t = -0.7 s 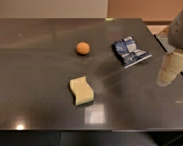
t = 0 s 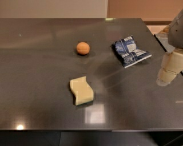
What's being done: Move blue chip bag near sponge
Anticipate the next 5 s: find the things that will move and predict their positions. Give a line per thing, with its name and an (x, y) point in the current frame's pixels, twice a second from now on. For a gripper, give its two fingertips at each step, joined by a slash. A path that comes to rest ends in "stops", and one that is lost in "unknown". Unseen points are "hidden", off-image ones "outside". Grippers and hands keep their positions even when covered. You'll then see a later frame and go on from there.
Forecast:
robot gripper: (161, 84)/(156, 36) (149, 72)/(149, 35) (137, 60)/(142, 35) (127, 52)/(136, 34) (124, 52)/(133, 35) (122, 54)/(132, 37) (122, 55)/(131, 39) (123, 56)/(131, 41) (124, 56)/(130, 43) (126, 54)/(128, 50) (126, 53)/(127, 50)

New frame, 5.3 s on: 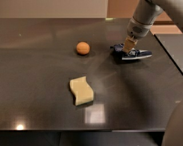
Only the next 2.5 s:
blue chip bag: (130, 52) (123, 59) (116, 65) (112, 70) (108, 76) (105, 80)
robot gripper: (125, 53)/(127, 50) (120, 59)/(121, 56) (114, 65)/(115, 62) (110, 71)/(111, 62) (107, 76)/(107, 62) (104, 80)/(104, 62)

